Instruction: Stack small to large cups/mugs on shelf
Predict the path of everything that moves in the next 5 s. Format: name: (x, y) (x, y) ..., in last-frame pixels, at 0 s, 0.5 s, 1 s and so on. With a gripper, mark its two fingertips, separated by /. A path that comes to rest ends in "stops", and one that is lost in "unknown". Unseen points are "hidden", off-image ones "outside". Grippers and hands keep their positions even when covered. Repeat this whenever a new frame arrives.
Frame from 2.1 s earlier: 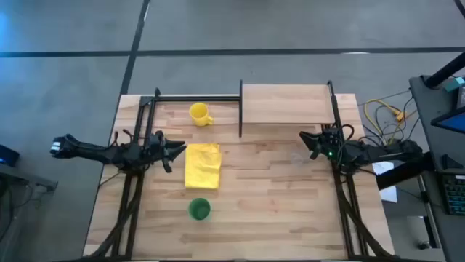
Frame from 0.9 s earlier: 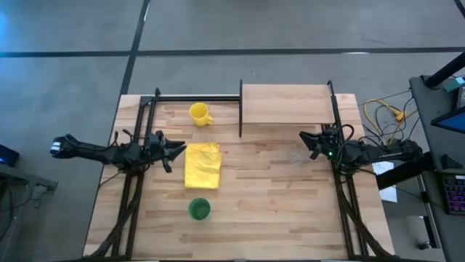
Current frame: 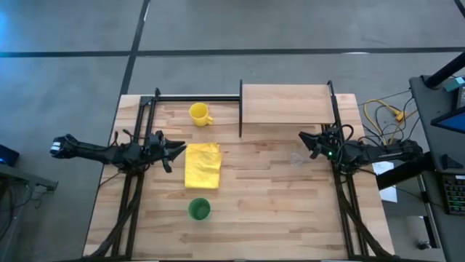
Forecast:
robot's left gripper: (185, 144)/(186, 147) (183, 140)/(184, 144) (181, 137)/(181, 140) (179, 134)/(179, 138) (179, 136)/(179, 140) (178, 136)/(178, 139) (177, 135)/(177, 138) (176, 134)/(176, 138) stops
robot's right gripper: (299, 133)/(300, 132) (304, 134)/(304, 133) (311, 142)/(312, 140) (307, 149)/(308, 145) (306, 158)/(309, 152) (303, 164)/(305, 159) (298, 162)/(300, 156) (293, 163)/(295, 157) (291, 160)/(291, 160) (265, 143)/(265, 143) (266, 114)/(266, 114)

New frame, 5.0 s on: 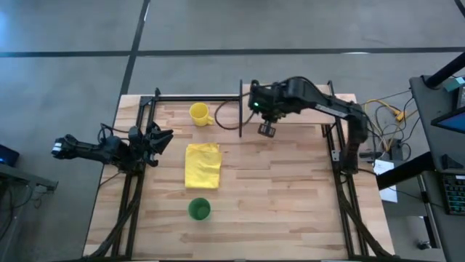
robot's left gripper: (174, 133)/(174, 136) (174, 133)/(174, 137) (174, 133)/(174, 137) (174, 134)/(174, 137) (174, 135)/(174, 138) (173, 134)/(173, 138) (167, 127)/(166, 130) (174, 121)/(176, 124) (170, 111)/(173, 115) (170, 115)/(172, 120) (183, 114)/(185, 118)
robot's right gripper: (266, 114)/(266, 114) (257, 112)/(257, 112) (257, 112)/(257, 112) (256, 111)/(257, 108) (252, 105)/(254, 102) (239, 130)/(239, 127) (232, 137)/(233, 131) (230, 145)/(231, 139) (230, 149)/(231, 143) (228, 148)/(229, 143) (228, 153)/(229, 148)

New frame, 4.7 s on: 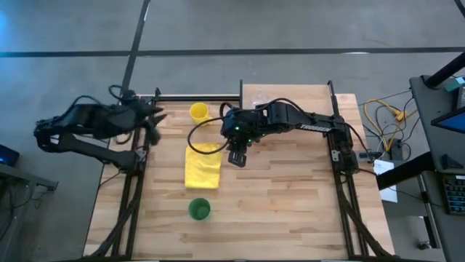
yellow mug: (200, 114) (200, 114) (200, 114) (200, 114) (200, 114) (200, 114) (203, 111) (207, 107) (225, 106) (248, 104) (254, 104)
robot's left gripper: (172, 111)/(175, 115) (190, 109)/(192, 113) (198, 107)/(199, 110) (203, 110)/(204, 113) (203, 113)/(204, 115) (203, 115)/(204, 117) (202, 117)/(202, 117) (207, 107)/(207, 107) (223, 108)/(223, 108) (249, 106)/(249, 106) (252, 108)/(252, 108)
robot's right gripper: (228, 149)/(229, 144) (228, 156)/(229, 151) (229, 165)/(230, 160) (229, 165)/(230, 160) (229, 165)/(230, 160) (229, 165)/(230, 160) (235, 165)/(235, 160) (250, 153)/(250, 149) (269, 133)/(271, 129) (293, 127)/(295, 122) (285, 124)/(287, 120)

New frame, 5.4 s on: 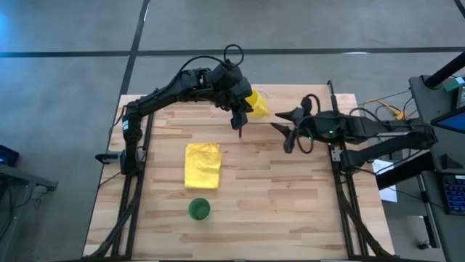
yellow mug: (256, 104) (255, 103) (255, 104) (255, 105) (262, 103) (272, 99) (282, 97) (285, 101) stops
robot's left gripper: (252, 108)/(252, 108) (252, 107)/(252, 107) (252, 108)/(252, 108) (251, 109)/(251, 109) (252, 108)/(252, 108) (254, 101)/(256, 107) (252, 96)/(254, 102) (253, 97)/(254, 103) (253, 97)/(254, 103) (252, 97)/(254, 103) (240, 109)/(242, 115)
robot's right gripper: (271, 122)/(275, 114) (264, 116)/(268, 109) (266, 114)/(271, 106) (264, 114)/(267, 109) (265, 112)/(266, 111) (269, 108)/(270, 106) (289, 106)/(290, 105) (291, 110)/(292, 110) (290, 110)/(291, 110) (286, 111)/(293, 108) (276, 113)/(280, 109)

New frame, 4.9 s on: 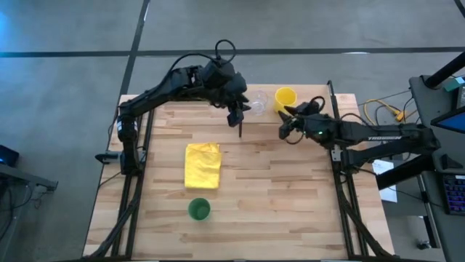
green cup: (199, 210) (199, 210) (199, 210) (199, 210) (199, 210) (199, 210) (198, 210) hidden (238, 159) (242, 159) (244, 160)
robot's left gripper: (249, 101)/(250, 106) (224, 147)/(225, 153) (210, 189)/(214, 193) (218, 213)/(223, 215) (212, 209)/(217, 211) (209, 209)/(215, 210) (214, 209)/(214, 210) (231, 197)/(231, 197) (238, 166)/(238, 166) (241, 160)/(241, 161) (244, 158)/(244, 162)
robot's right gripper: (278, 111)/(284, 107) (274, 134)/(277, 129) (269, 142)/(272, 137) (269, 143)/(272, 138) (275, 146)/(277, 140) (275, 146)/(277, 140) (275, 145)/(277, 140) (275, 146)/(277, 140) (275, 153)/(276, 147) stops

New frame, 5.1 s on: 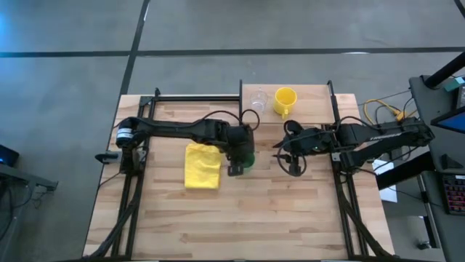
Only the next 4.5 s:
green cup: (244, 160) (244, 160) (245, 160) (246, 157) (270, 146) (307, 127) (315, 110) (321, 99) stops
robot's left gripper: (247, 157)/(247, 161) (247, 152)/(247, 156) (235, 137)/(236, 141) (229, 130)/(229, 134) (225, 130)/(226, 134) stops
robot's right gripper: (272, 155)/(273, 148) (256, 169)/(255, 159) (246, 172)/(244, 163) (243, 165)/(243, 160) (265, 155)/(265, 155) (301, 134)/(301, 134) (312, 112)/(312, 112) (321, 104)/(321, 104) (316, 97)/(316, 97) (318, 101)/(318, 101)

